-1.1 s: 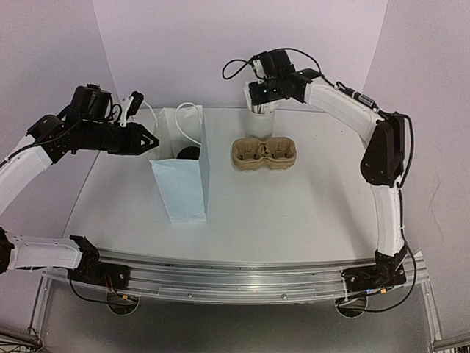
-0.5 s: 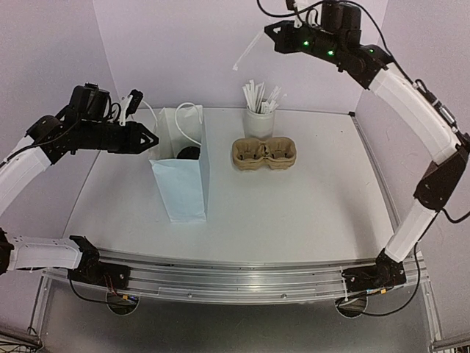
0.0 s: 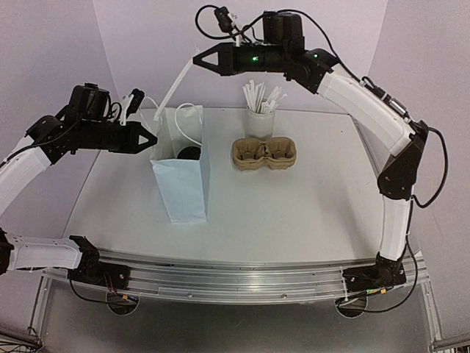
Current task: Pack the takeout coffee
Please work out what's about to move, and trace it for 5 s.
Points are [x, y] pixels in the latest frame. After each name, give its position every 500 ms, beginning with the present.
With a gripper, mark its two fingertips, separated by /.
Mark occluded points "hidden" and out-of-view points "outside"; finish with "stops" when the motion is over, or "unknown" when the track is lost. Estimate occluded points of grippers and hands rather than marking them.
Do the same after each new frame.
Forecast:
white wrapped straw: [176, 84] [186, 101] [182, 143] hidden hidden hidden hidden hidden hidden hidden hidden
white wrapped straw: [270, 110] [270, 110] [270, 110] [270, 110] [270, 110] [270, 110] [270, 111] [277, 98] [282, 73] [262, 43] [231, 80]
right gripper: [193, 62]/[193, 59] [205, 76]/[205, 73] [189, 101]/[187, 97] [240, 92]/[237, 87] [292, 83]/[287, 79] [285, 96]/[281, 93] [281, 98]/[279, 96] [287, 82]/[285, 79] [292, 52]/[291, 50] [277, 21]/[277, 19] [241, 56]/[237, 53]

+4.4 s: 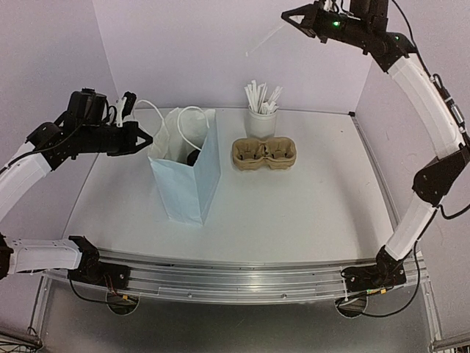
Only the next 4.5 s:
white wrapped straw: [267, 38] [235, 75] [204, 111] [186, 139] [189, 150] hidden hidden hidden hidden hidden
left gripper: [153, 141]/[152, 138] [153, 142]/[152, 139] [153, 142]/[152, 139] [153, 143]/[152, 140] [152, 143]/[151, 140] [150, 144]/[150, 141] [150, 144]/[150, 141] [148, 136]/[146, 133] [91, 94]/[71, 95] [95, 139]/[84, 132]
right gripper: [282, 17]/[282, 15] [246, 51]/[243, 49] [210, 85]/[203, 83] [193, 103]/[179, 98] [234, 86]/[210, 77] [310, 89]/[287, 80] [357, 130]/[339, 123] [355, 140]/[337, 132] [361, 142]/[344, 136] [368, 165]/[355, 160]

